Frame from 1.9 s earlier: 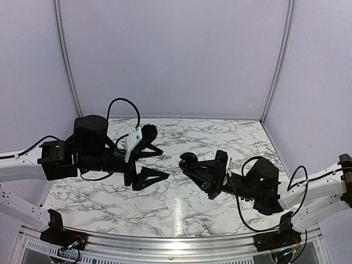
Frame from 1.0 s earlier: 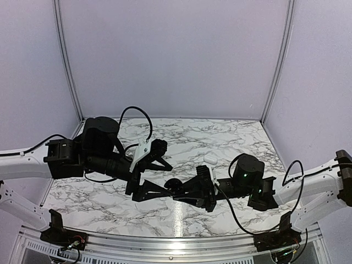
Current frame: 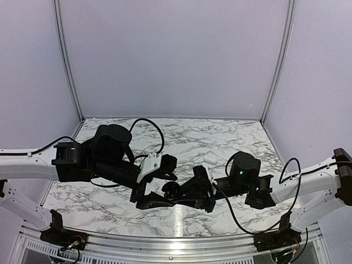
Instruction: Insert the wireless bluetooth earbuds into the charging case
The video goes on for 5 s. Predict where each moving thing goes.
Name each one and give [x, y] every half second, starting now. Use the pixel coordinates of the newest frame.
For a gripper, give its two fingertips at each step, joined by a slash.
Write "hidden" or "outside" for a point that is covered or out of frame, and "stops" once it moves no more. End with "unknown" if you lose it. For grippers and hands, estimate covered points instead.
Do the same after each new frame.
black round charging case: [172, 191] [171, 191] [172, 189] [172, 188] [172, 188] [173, 186] [174, 182] [174, 181] [174, 181] [173, 178] [173, 176]
robot's left gripper: [176, 180]/[174, 205] [177, 176]/[176, 199] [178, 176]/[179, 196] [179, 175]/[181, 192] [181, 170]/[185, 187] [179, 164]/[182, 186] [163, 162]/[165, 187] [170, 177]/[170, 199] [166, 170]/[167, 187] [159, 171]/[160, 180] [164, 177]/[165, 185]
robot's right gripper: [172, 200]/[171, 193] [172, 201]/[170, 194] [172, 200]/[170, 193] [171, 198]/[170, 191] [171, 199]/[170, 193] [172, 195]/[171, 188] [174, 190]/[173, 184] [173, 190]/[172, 183] [173, 191]/[172, 185] [173, 186]/[173, 180] [172, 185]/[172, 179]

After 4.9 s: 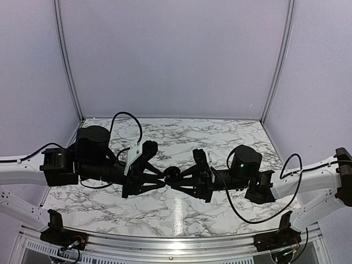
black round charging case: [173, 176] [172, 177] [173, 179] [172, 178] [171, 181] [170, 185] [174, 179] [180, 160] [183, 151] [179, 158] [178, 162]
robot's left gripper: [164, 177]/[165, 185] [165, 179]/[165, 184] [166, 181]/[166, 182] [157, 169]/[159, 186] [159, 170]/[164, 194] [166, 180]/[167, 203] [169, 183]/[171, 206] [145, 151]/[159, 179] [126, 139]/[146, 147] [121, 142]/[141, 145] [120, 143]/[140, 145]
robot's right gripper: [172, 185]/[172, 179] [171, 187]/[171, 181] [172, 189]/[172, 183] [172, 187]/[172, 181] [171, 190]/[170, 184] [170, 192]/[169, 187] [170, 193]/[169, 187] [183, 163]/[184, 159] [181, 156]/[184, 155] [178, 163]/[180, 162] [177, 166]/[180, 165]

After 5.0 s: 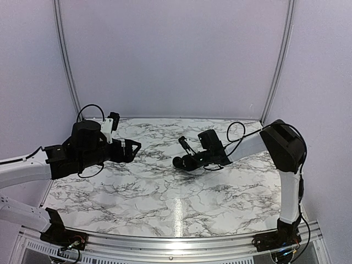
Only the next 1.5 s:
robot's left gripper: [120, 143]/[140, 145] [119, 144]/[139, 146] [119, 142]/[139, 143] [105, 136]/[124, 133]
robot's right gripper: [177, 166]/[180, 165] [176, 166]/[180, 164] [183, 149]/[197, 144] [220, 131]/[238, 129]

